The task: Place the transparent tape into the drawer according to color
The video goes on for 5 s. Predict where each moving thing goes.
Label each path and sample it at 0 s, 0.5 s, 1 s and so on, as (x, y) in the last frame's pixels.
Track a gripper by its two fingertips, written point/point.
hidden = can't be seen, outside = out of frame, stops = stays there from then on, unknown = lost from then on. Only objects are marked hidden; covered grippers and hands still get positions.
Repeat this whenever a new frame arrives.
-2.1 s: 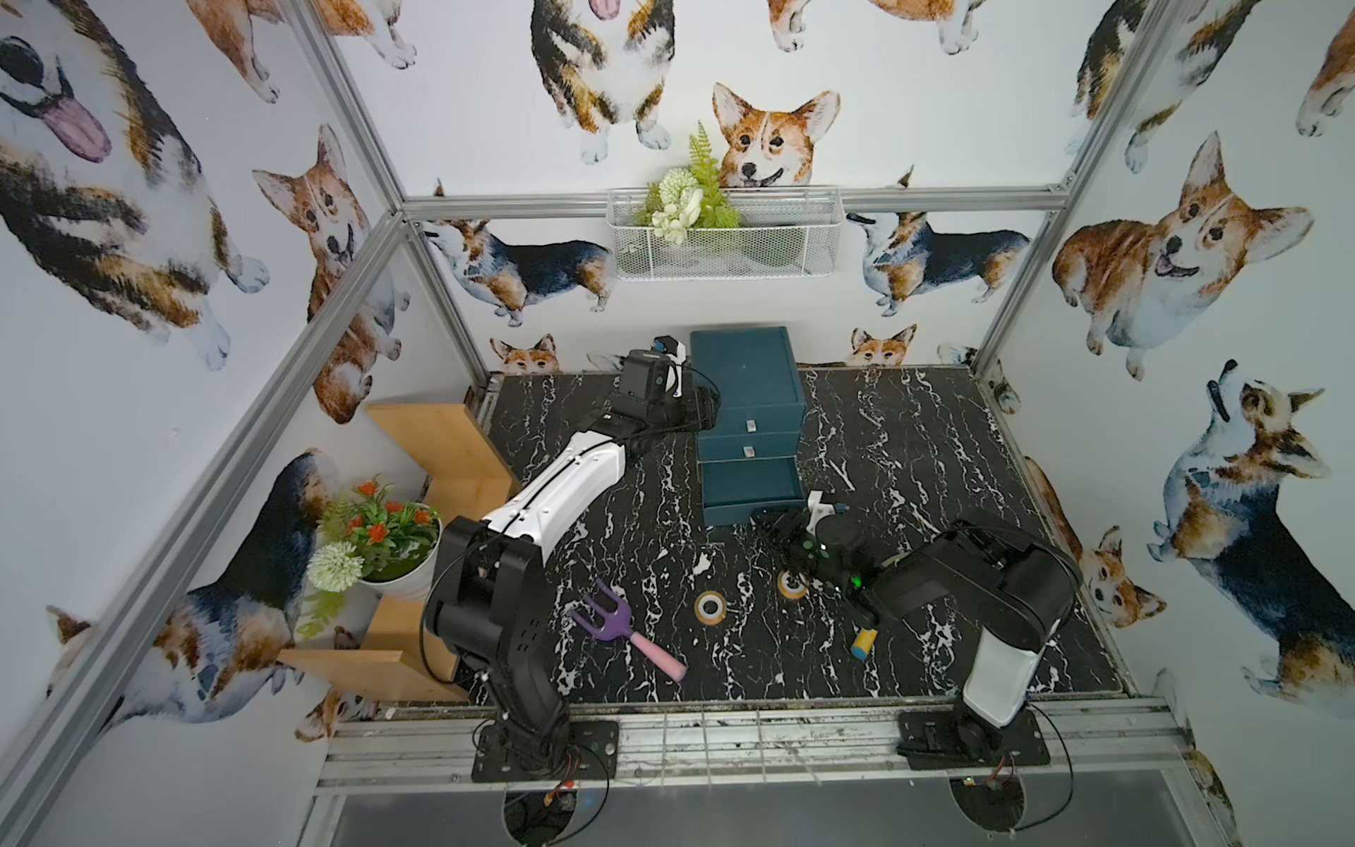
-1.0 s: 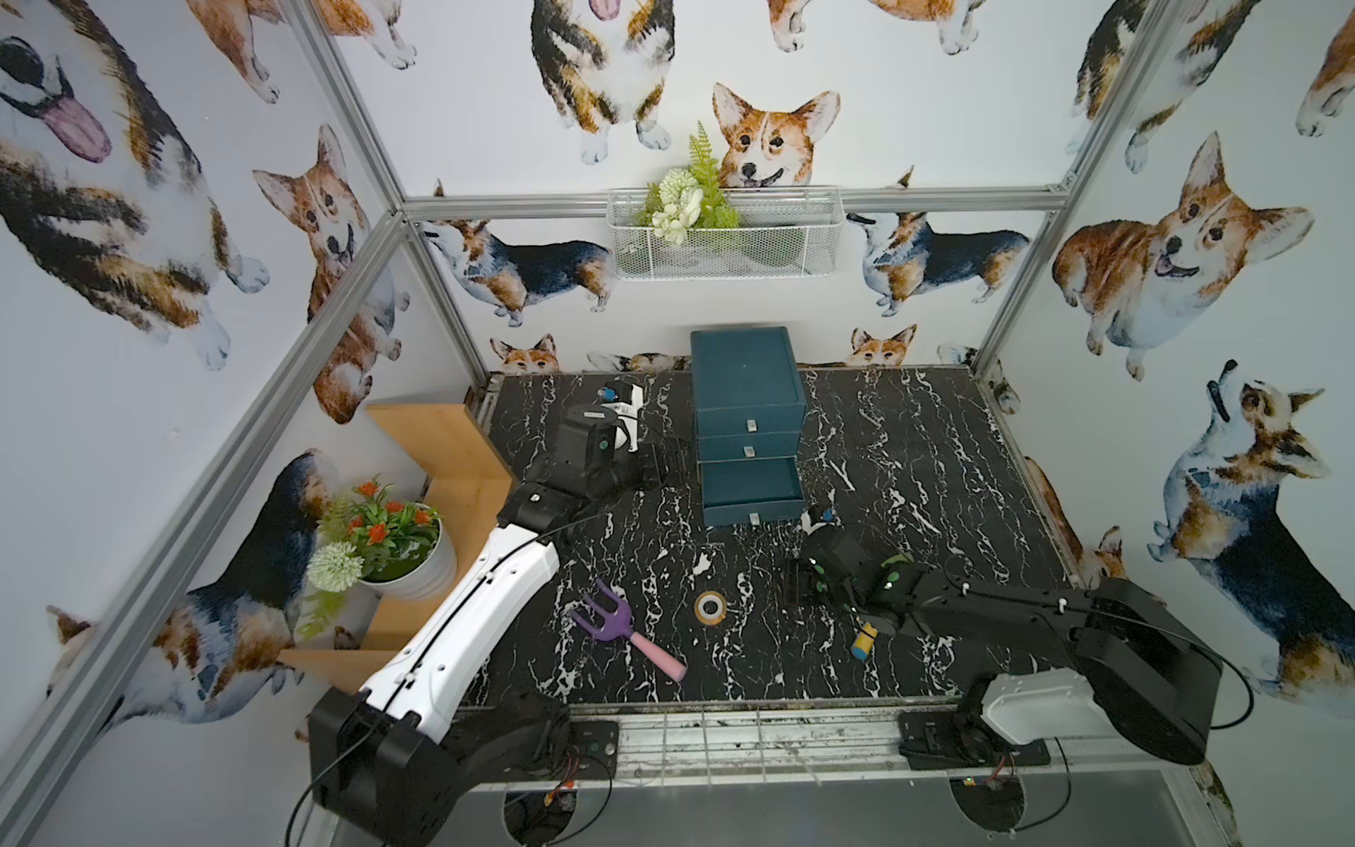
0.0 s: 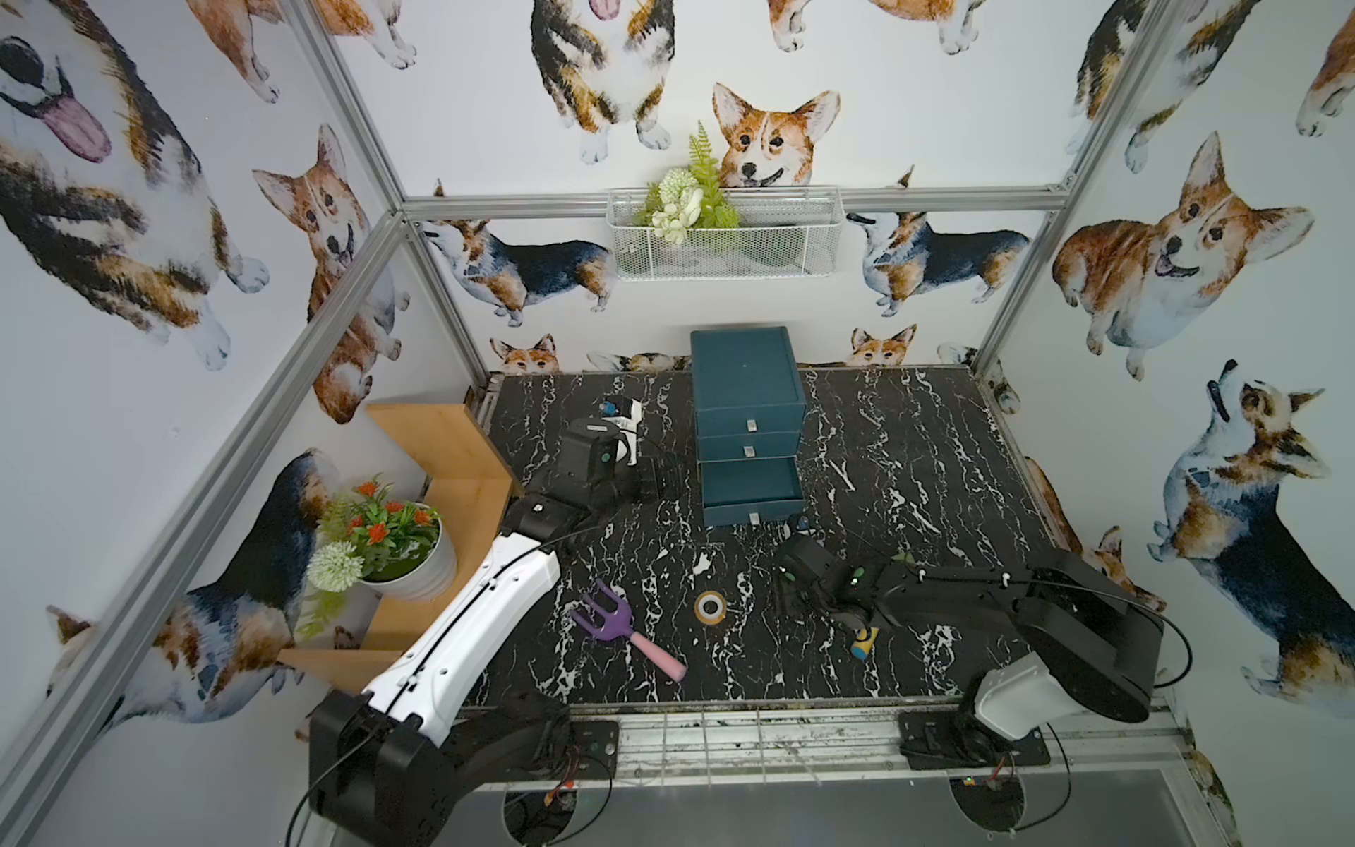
orange-cored transparent tape roll: hidden hidden hidden hidden (709, 504) (637, 521) hidden hidden hidden hidden hidden
left gripper: (658, 470)/(658, 498) (658, 470)/(658, 498) (658, 470)/(658, 498) (658, 471)/(658, 498) (658, 472)/(658, 500) (658, 473)/(657, 501) (650, 506)/(665, 520) (631, 523)/(658, 529) (625, 518)/(653, 523) stops
right gripper: (781, 603)/(783, 578) (781, 599)/(785, 582) (780, 593)/(784, 576) (769, 557)/(773, 538) (755, 509)/(757, 486) (752, 523)/(755, 498) (750, 545)/(755, 520) (758, 560)/(766, 534) (769, 565)/(776, 539) (777, 564)/(783, 539) (783, 561)/(790, 536)

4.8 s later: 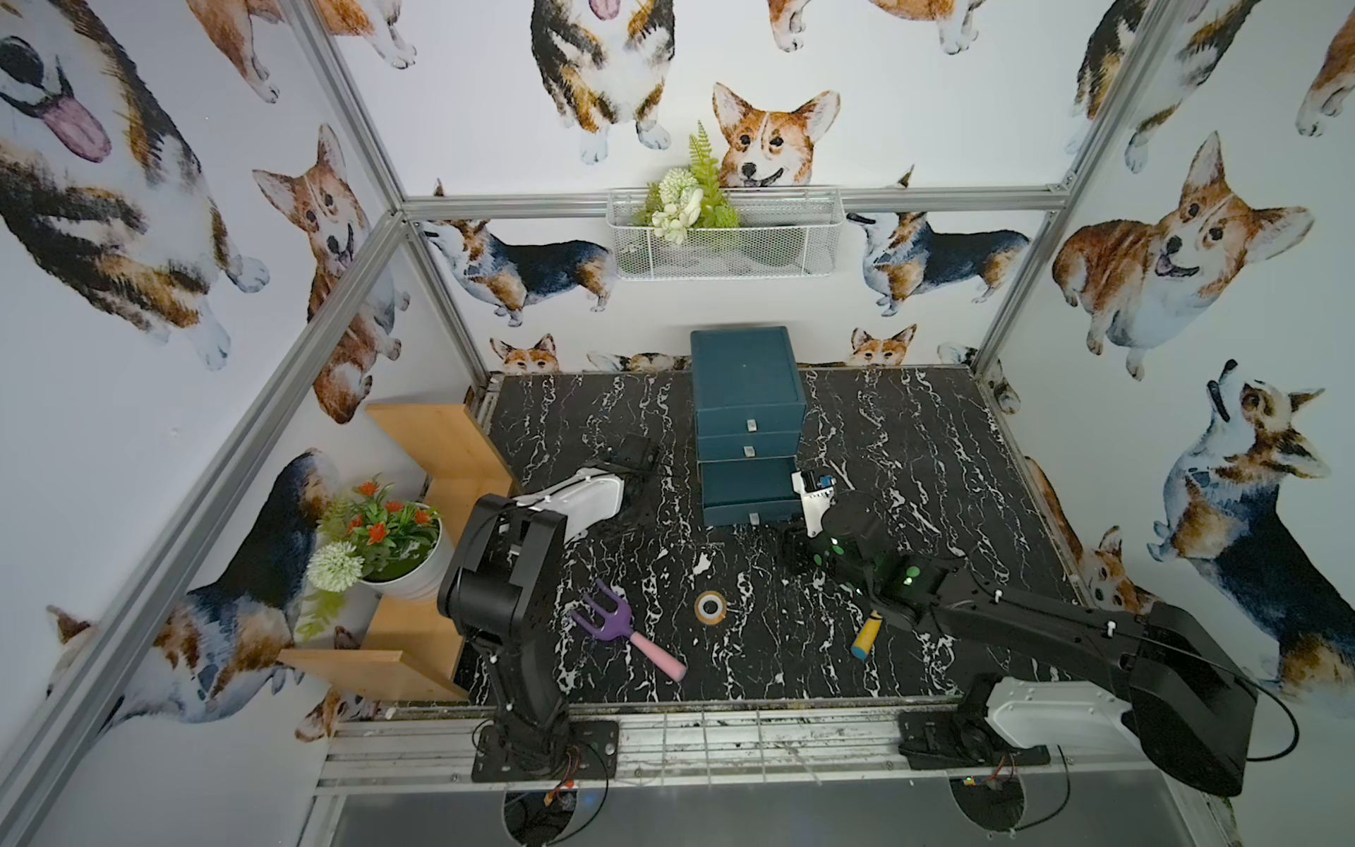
orange-cored transparent tape roll: hidden (638, 517) (643, 518) (646, 519) (646, 519) (646, 519) (646, 519) (646, 519) (648, 520) (692, 498) hidden
left gripper: (622, 515)/(650, 519) (628, 517)/(654, 521) (635, 518)/(662, 522) (644, 518)/(671, 522) (645, 515)/(673, 519) (644, 514)/(671, 518) (639, 517)/(667, 522) (637, 519)/(662, 523) (641, 520)/(663, 523) (688, 500)/(709, 504) (722, 510)/(741, 515)

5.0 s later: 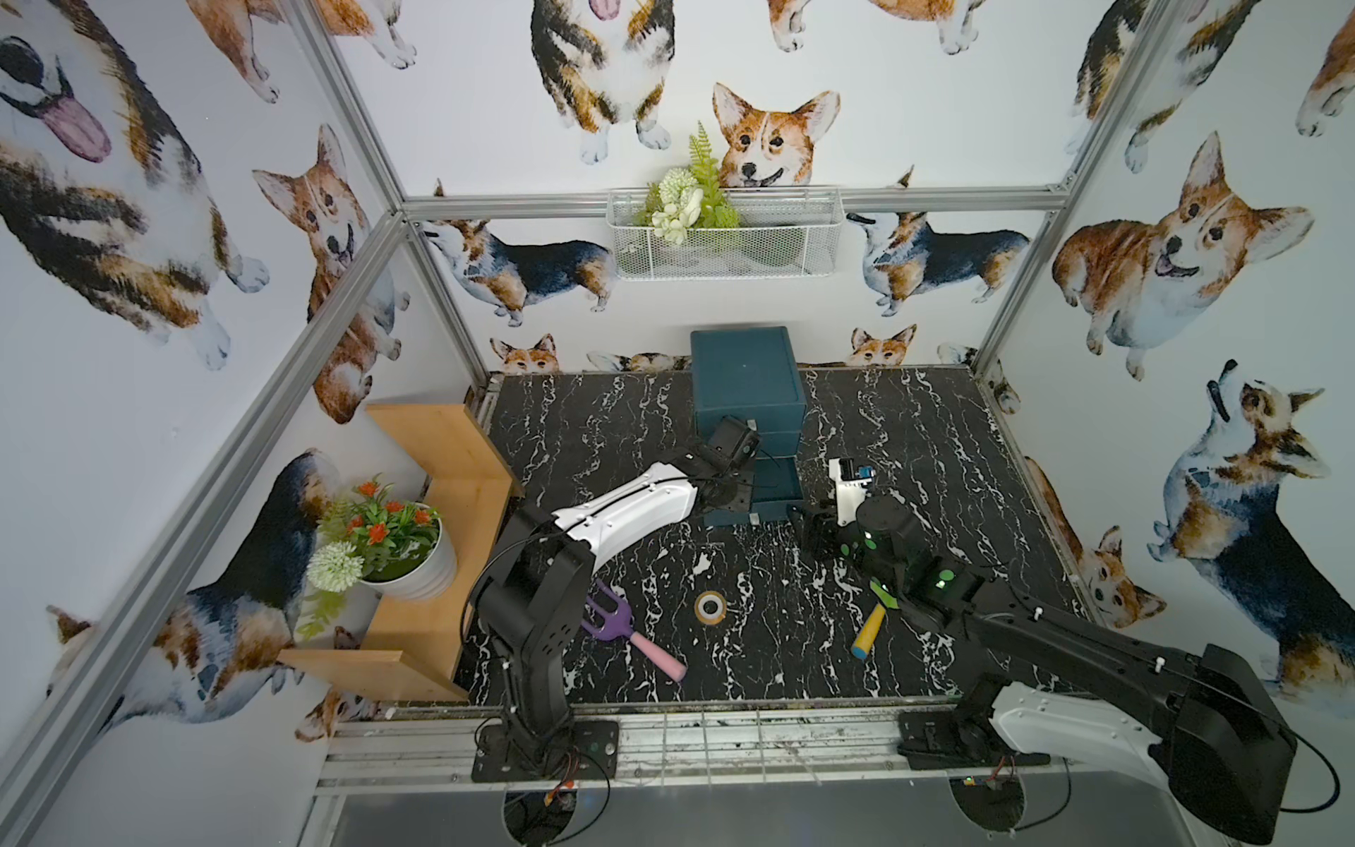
tan-cored transparent tape roll: (711, 608) (711, 608) (711, 608) (711, 608) (711, 608) (715, 599) (732, 554) hidden hidden hidden (762, 504)
left gripper: (722, 510)/(741, 515) (716, 510)/(741, 515) (704, 498)/(726, 509) (671, 474)/(680, 495) (649, 477)/(653, 503) (647, 480)/(651, 506) (654, 479)/(656, 504) (659, 473)/(661, 499) (663, 464)/(665, 491) (680, 432)/(683, 456) (699, 397)/(702, 418)
right gripper: (798, 544)/(807, 519) (801, 553)/(808, 527) (772, 576)/(777, 551) (714, 614)/(718, 589) (701, 624)/(705, 598) (705, 612)/(711, 593) (726, 571)/(733, 552) (742, 541)/(747, 520) (754, 517)/(757, 495) (770, 537)/(773, 513) (771, 567)/(775, 545)

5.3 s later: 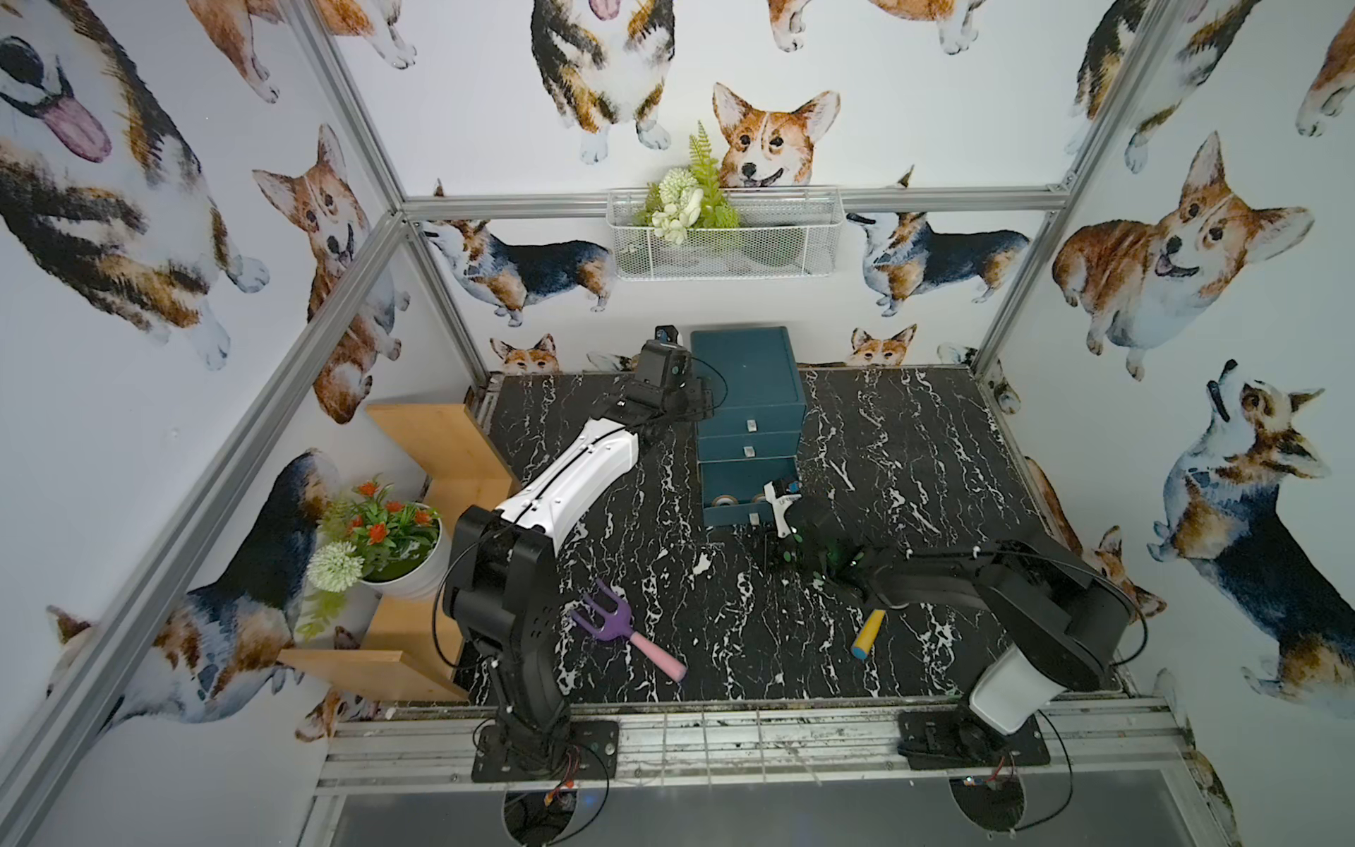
teal drawer: (752, 489) (749, 474) (748, 465) stops
left gripper: (703, 392)/(705, 413) (707, 390)/(709, 411) (708, 390)/(711, 411) (709, 390)/(711, 411) (709, 390)/(711, 411) (709, 390)/(711, 411) (709, 390)/(711, 411) (706, 393)/(708, 416) (674, 418)/(680, 444) (619, 449)/(636, 469) (583, 479)/(610, 490)
right gripper: (756, 559)/(760, 542) (743, 521)/(752, 510) (738, 503)/(747, 493) (735, 502)/(743, 492) (729, 500)/(738, 490) (729, 494)/(738, 485) (728, 491)/(737, 482) (739, 509)/(750, 499) (787, 505)/(802, 486) (816, 505)/(836, 483) (830, 507)/(851, 486)

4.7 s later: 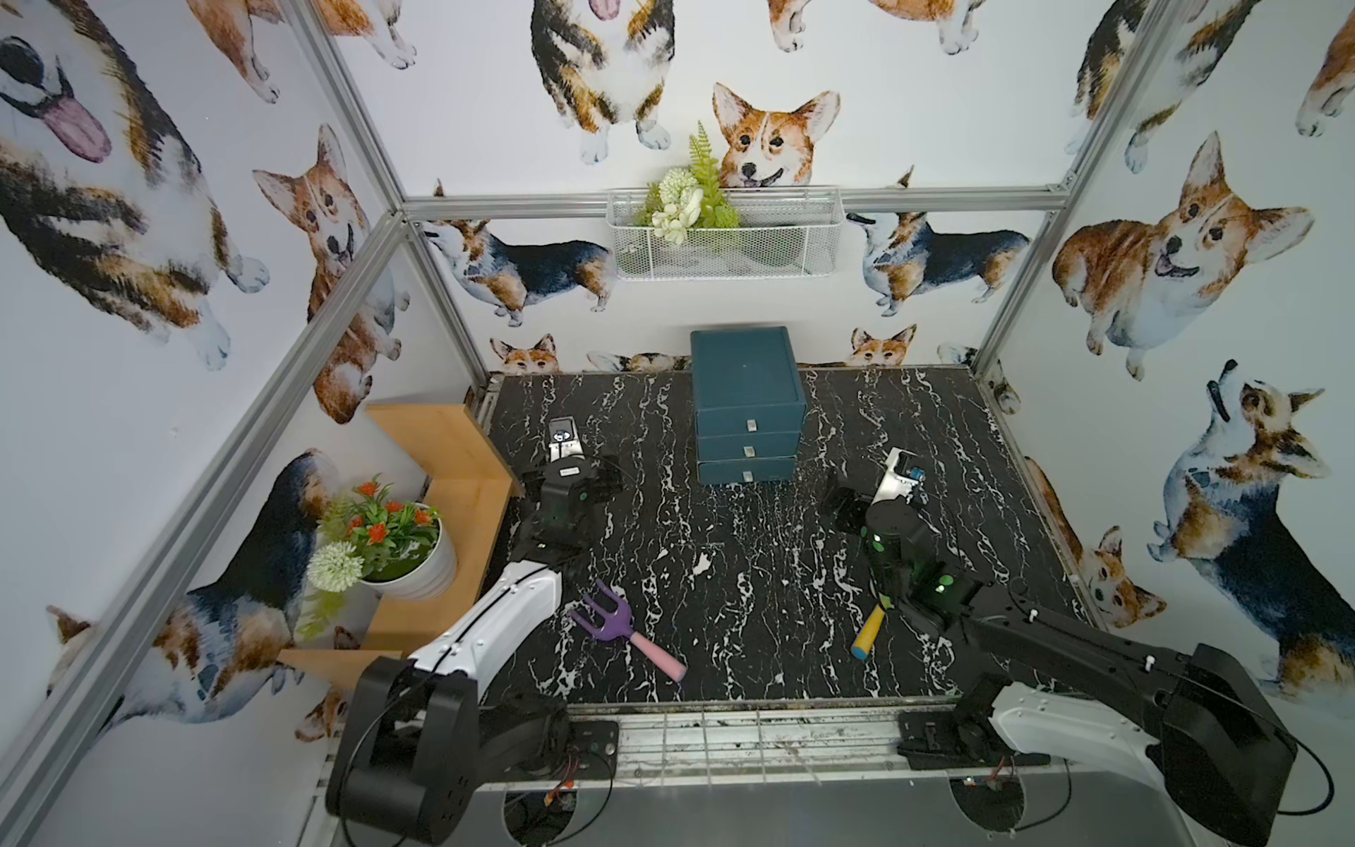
left gripper: (593, 462)/(616, 476) (577, 490)/(606, 499) (577, 506)/(607, 512) stops
right gripper: (821, 508)/(843, 487) (836, 506)/(857, 485) (847, 498)/(868, 476) (864, 495)/(885, 478) (881, 503)/(905, 488) (892, 514)/(918, 502) stops

